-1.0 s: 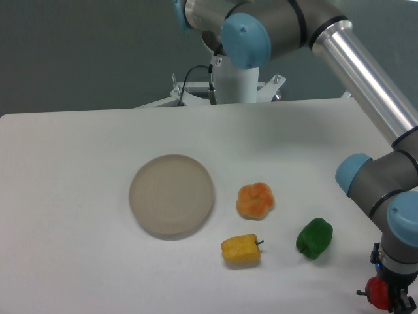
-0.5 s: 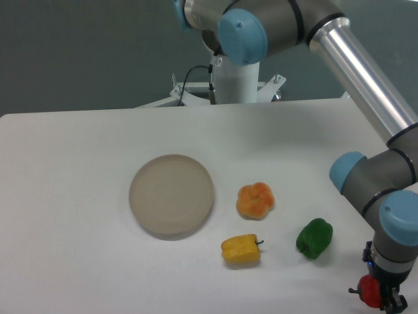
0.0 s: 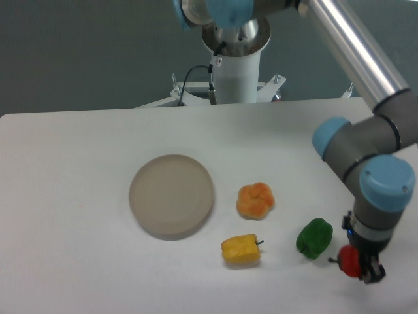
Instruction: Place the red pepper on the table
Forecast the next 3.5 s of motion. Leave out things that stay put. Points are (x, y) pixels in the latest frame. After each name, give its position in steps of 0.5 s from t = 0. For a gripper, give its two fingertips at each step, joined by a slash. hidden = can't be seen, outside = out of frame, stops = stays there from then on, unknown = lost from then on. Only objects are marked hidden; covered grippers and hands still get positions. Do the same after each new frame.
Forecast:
red pepper: (353, 261) (339, 206) (329, 194) (319, 182) (308, 170) stops
gripper: (363, 275)/(355, 254) (345, 216)/(342, 197) (347, 180)/(346, 162) (319, 183)/(316, 167) (312, 181)/(309, 165) (311, 181)/(307, 165) (314, 186)/(308, 158) (331, 188)/(321, 158)

